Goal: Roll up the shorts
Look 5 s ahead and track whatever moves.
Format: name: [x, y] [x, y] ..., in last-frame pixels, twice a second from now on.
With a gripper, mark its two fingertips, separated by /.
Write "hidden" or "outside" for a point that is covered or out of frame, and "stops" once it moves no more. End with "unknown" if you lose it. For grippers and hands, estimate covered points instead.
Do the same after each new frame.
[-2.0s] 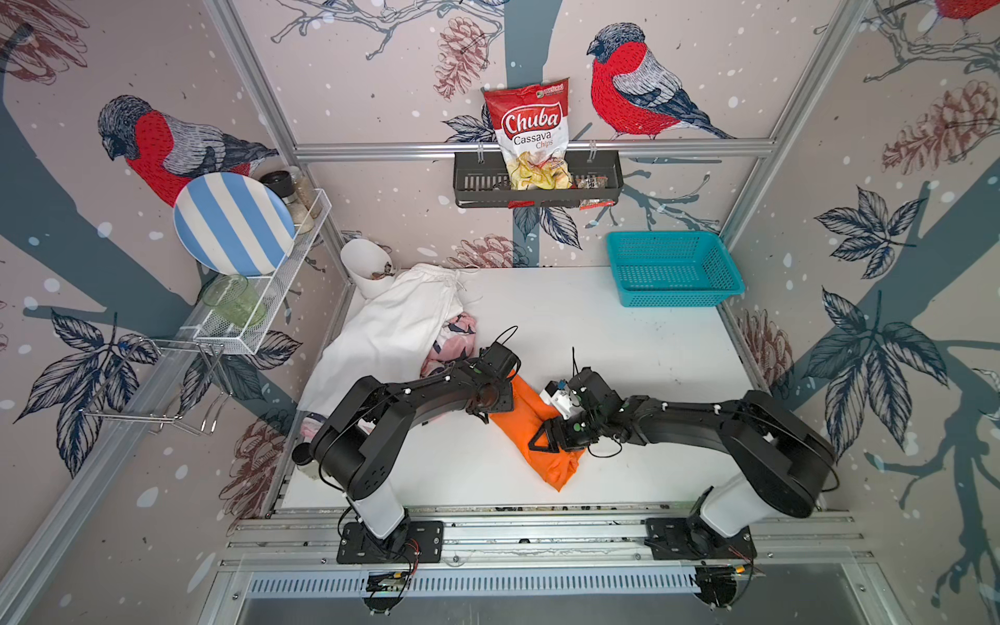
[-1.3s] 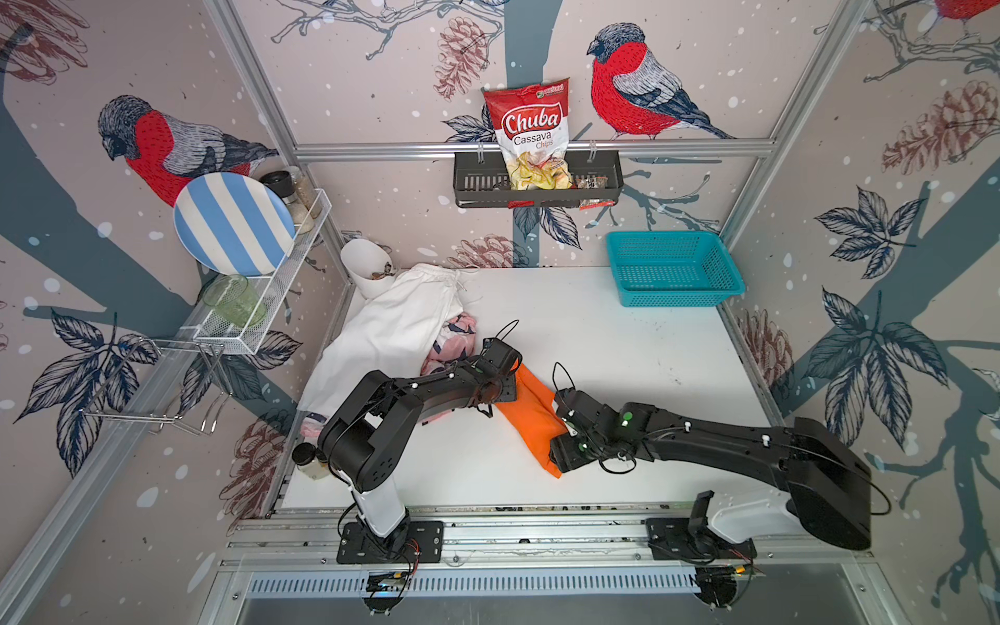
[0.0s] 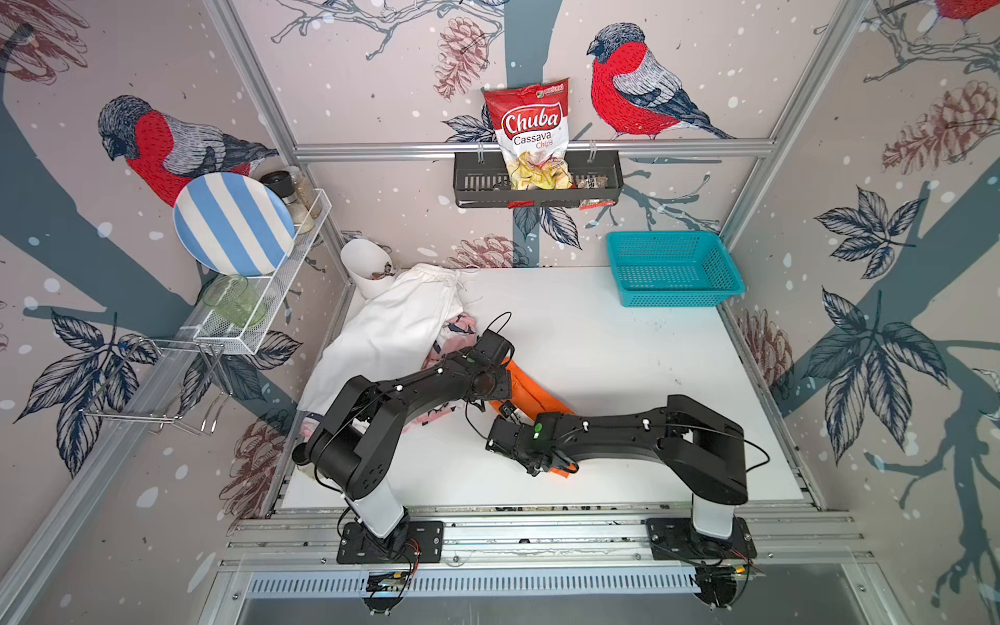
robot's left gripper: [481, 389]/[506, 387] [475, 373]/[502, 369] [486, 380]/[511, 376] [496, 381]/[510, 379] [499, 379]/[513, 378] [491, 372]/[516, 372] [489, 358]/[511, 358] [505, 374]/[520, 373] [523, 374]/[536, 374] [498, 370]/[510, 368] [475, 333]/[492, 331]
robot's right gripper: [535, 449]/[544, 440] [520, 453]/[528, 450] [542, 443]/[546, 445] [543, 440]/[553, 442] [551, 441]/[571, 439] [552, 444]/[575, 440] [551, 412]/[559, 411] [540, 422]/[542, 422] [541, 421]/[542, 421] [541, 423]/[542, 423] [515, 413]/[541, 403]

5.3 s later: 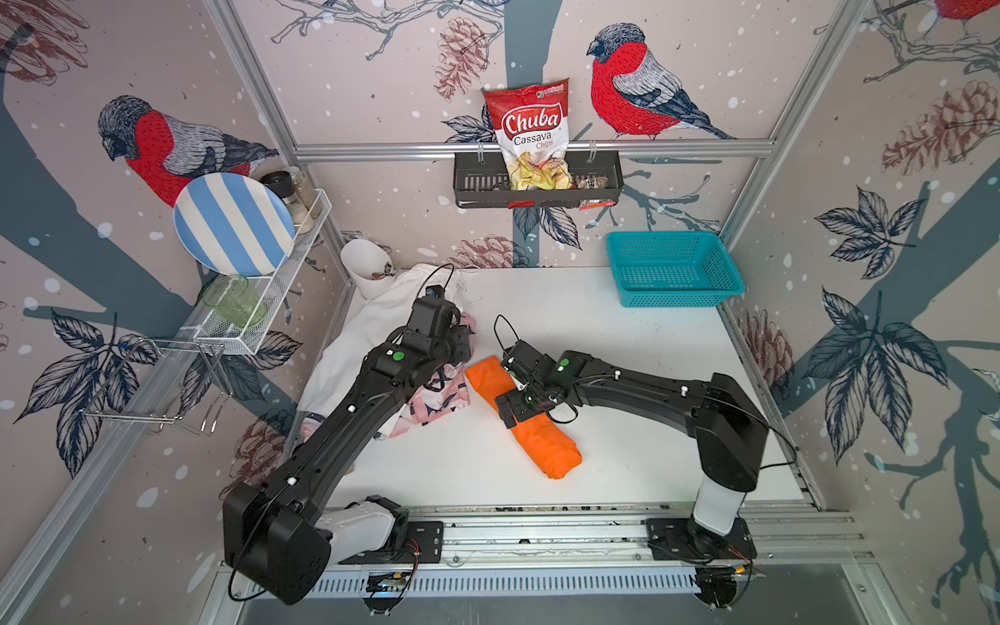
orange shorts: [523, 416] [525, 416] [525, 417] [529, 417] [533, 418] [534, 414] [545, 356] [624, 284] [678, 236] [668, 251] [664, 260]
robot's left gripper: [446, 338]/[467, 336] [442, 361]/[463, 359] [438, 358]/[459, 358] [435, 359]/[456, 358] [436, 361]/[457, 360] [433, 361]/[455, 359] [433, 361]/[454, 359] [432, 362]/[454, 360] [425, 364]/[446, 361] stops
robot's right gripper: [501, 415]/[534, 399] [503, 418]/[533, 402] [506, 424]/[535, 407] [514, 422]/[546, 401] [517, 423]/[544, 404] [524, 413]/[537, 408] [546, 342]/[552, 348] [632, 264]/[632, 274] [681, 230]/[679, 239] [668, 245]/[666, 254] [667, 242]/[660, 270]

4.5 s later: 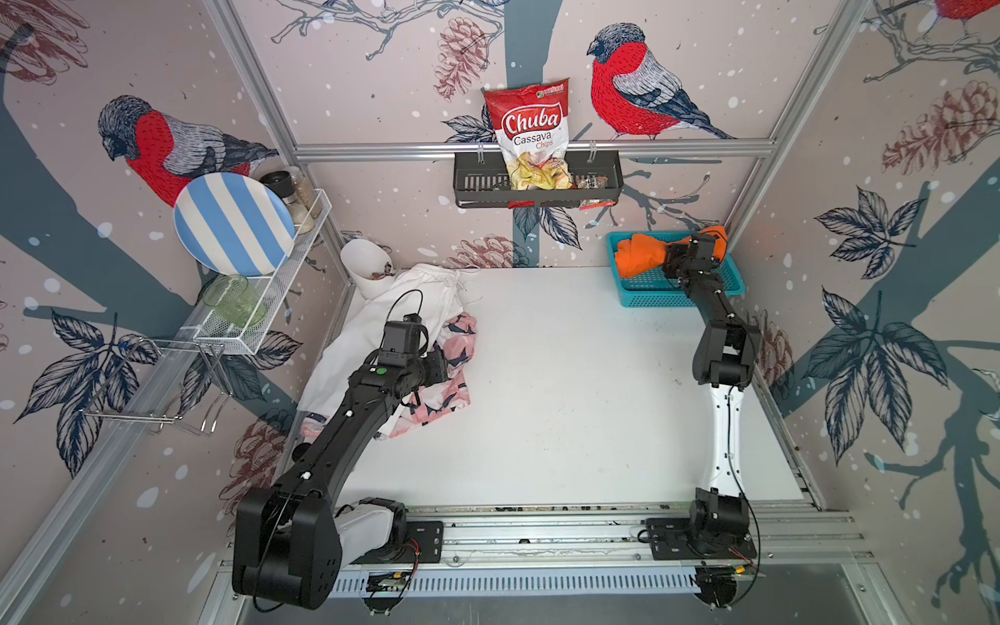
robot's left gripper: [424, 365]/[446, 362] [424, 366]/[447, 362] [423, 364]/[446, 360] [423, 364]/[446, 360] [423, 366]/[446, 362] [423, 366]/[446, 362] [421, 367]/[445, 363] [423, 359]/[445, 351] [414, 325]/[436, 317] [425, 309]/[447, 302] [435, 293]/[454, 290]
robot's right gripper: [666, 246]/[664, 255] [668, 241]/[661, 269] [689, 218]/[681, 250] [648, 235]/[644, 266] [639, 239]/[632, 267] [650, 231]/[642, 259] [656, 211]/[656, 241] [601, 257]/[633, 269] [613, 300]/[649, 307] [599, 319]/[635, 323] [583, 326]/[619, 327]

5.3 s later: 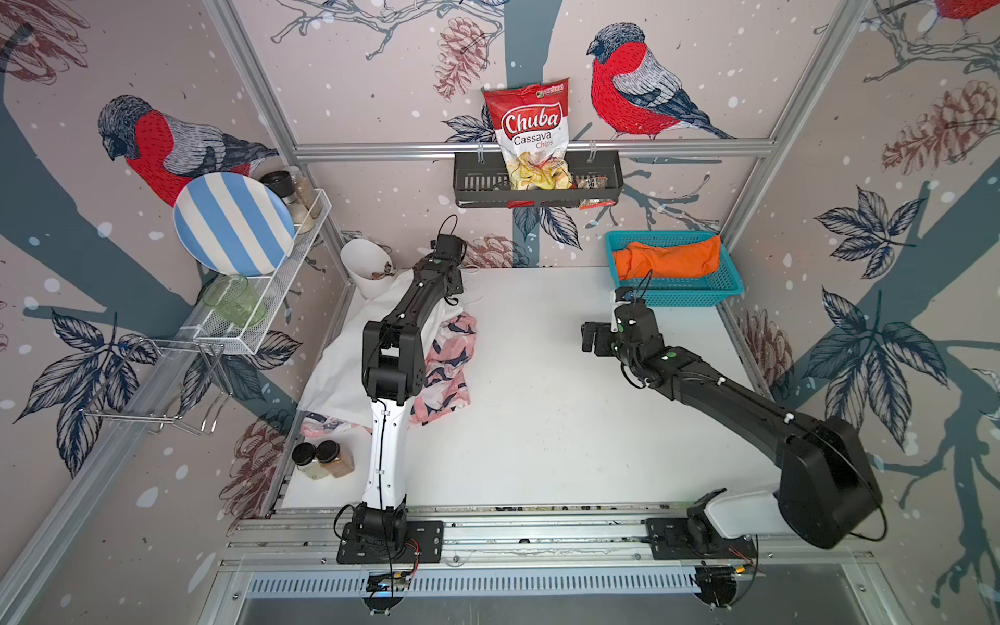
white shorts: [383, 344] [453, 346] [523, 349] [556, 351] [542, 352] [545, 352] [561, 355] [581, 359] [581, 359] [581, 359] [591, 359]
robot's left gripper: [440, 286]/[440, 286] [497, 203]/[498, 203] [516, 157]/[516, 157] [448, 301]/[459, 298] [455, 352]/[474, 345] [479, 377]/[496, 370] [487, 371]/[505, 365] [503, 382]/[521, 378] [516, 382]/[529, 380] [519, 380]/[533, 378] [528, 339]/[528, 339]
robot's right gripper: [583, 328]/[619, 328] [628, 307]/[667, 318] [706, 280]/[742, 304] [620, 317]/[654, 322] [612, 361]/[645, 368] [651, 364]/[669, 377] [682, 371]/[683, 372] [706, 364]/[706, 364] [707, 364]/[707, 365] [704, 363]/[704, 364] [721, 328]/[721, 328]

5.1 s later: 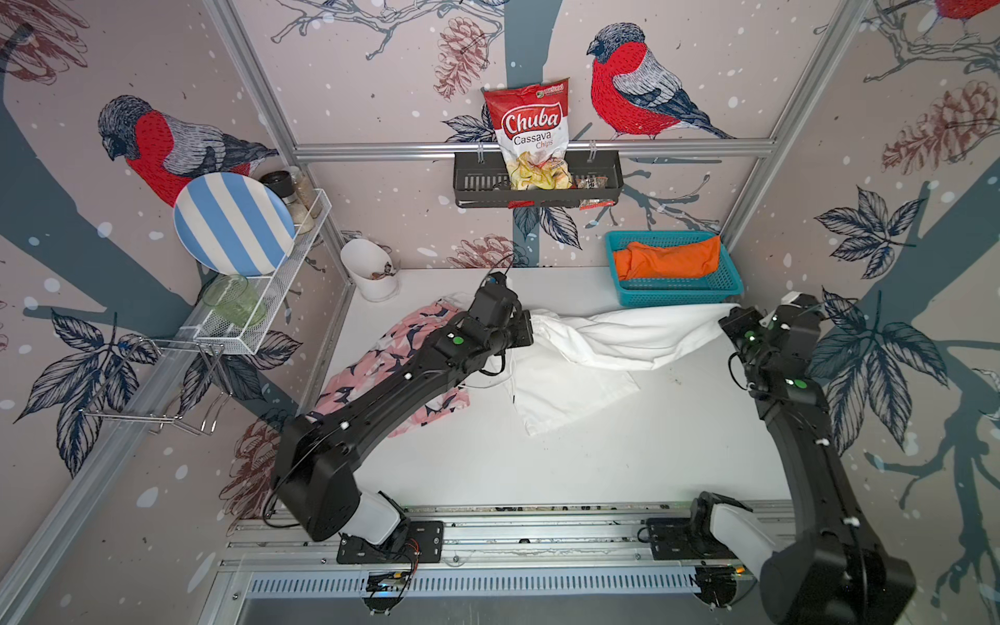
white shorts: [594, 359] [644, 309] [624, 328] [581, 344] [580, 354] [581, 363] [582, 366] [581, 368] [577, 370] [570, 370] [556, 364]
robot's left gripper: [527, 320]/[527, 320] [474, 250]/[474, 250] [487, 227]/[487, 227] [486, 276]/[487, 276] [494, 295]/[494, 295] [485, 323]/[485, 323] [478, 339]/[478, 339] [469, 354]/[472, 353] [482, 321]/[493, 319] [494, 349]/[504, 347] [498, 383]/[508, 381]
robot's right gripper: [737, 309]/[737, 309] [930, 249]/[931, 249] [836, 178]/[836, 178] [705, 250]/[705, 250] [681, 300]/[681, 300] [684, 350]/[685, 350] [673, 398]/[673, 398] [664, 418]/[669, 423] [638, 386]/[655, 399] [594, 397]/[609, 406] [588, 353]/[598, 359]

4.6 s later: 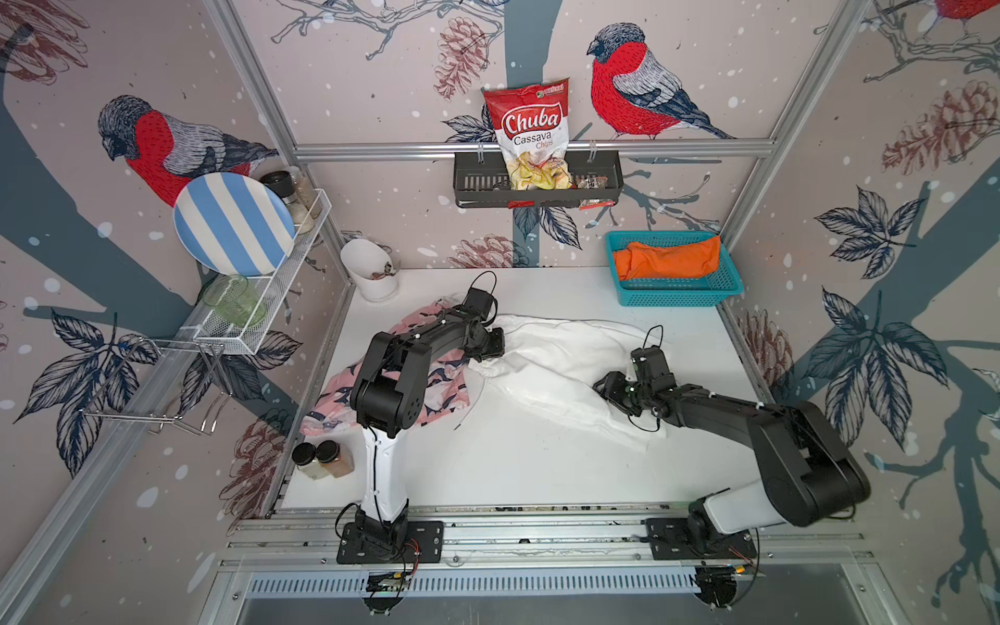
white shorts: [569, 370] [553, 362] [539, 369] [543, 366] stops
robot's left gripper: [494, 354]/[504, 352] [504, 394]/[515, 392] [536, 429]/[548, 428] [508, 416]/[518, 416] [531, 413]/[539, 412] [517, 409]/[527, 409] [519, 431]/[528, 430] [525, 396]/[537, 395] [537, 428]/[548, 429] [540, 440]/[550, 441] [542, 442]/[551, 443]
robot's right gripper: [595, 389]/[608, 398] [582, 344]/[593, 350] [560, 322]/[571, 325] [551, 363]/[563, 365] [577, 333]/[587, 338] [577, 394]/[593, 400] [573, 433]/[585, 439] [566, 420]/[566, 421] [571, 436]/[583, 445] [604, 359]/[617, 367] [588, 356]/[588, 356]

